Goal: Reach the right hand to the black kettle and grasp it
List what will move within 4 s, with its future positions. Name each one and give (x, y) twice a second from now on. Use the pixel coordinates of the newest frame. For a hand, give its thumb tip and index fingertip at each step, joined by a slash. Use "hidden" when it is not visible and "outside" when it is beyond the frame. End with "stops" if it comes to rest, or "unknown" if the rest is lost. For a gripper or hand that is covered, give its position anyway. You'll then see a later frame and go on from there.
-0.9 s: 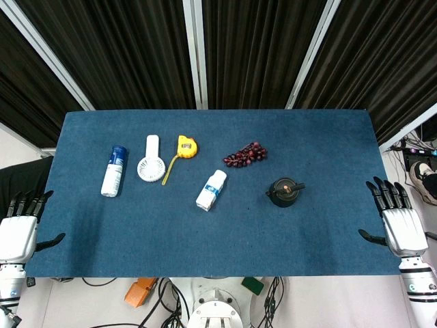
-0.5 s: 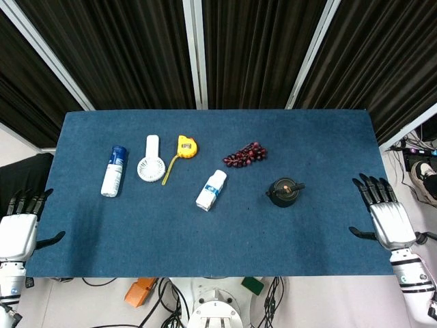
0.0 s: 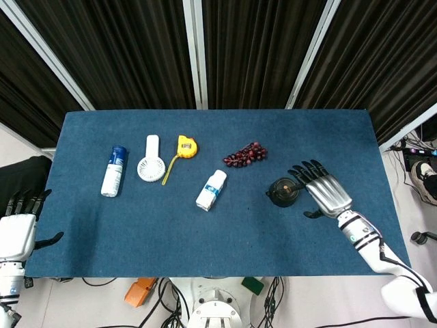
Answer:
black kettle: (284, 192) (284, 192) (284, 192) (284, 192) (285, 193) (287, 195) (295, 195) (297, 198) (294, 195)
right robot hand: (305, 213)/(288, 171) (295, 210)/(282, 180) (294, 212)/(285, 186) (293, 214)/(288, 194) (291, 216)/(292, 199) (289, 212)/(295, 198) (295, 209)/(303, 195) (299, 206)/(306, 195) (295, 206)/(302, 195)

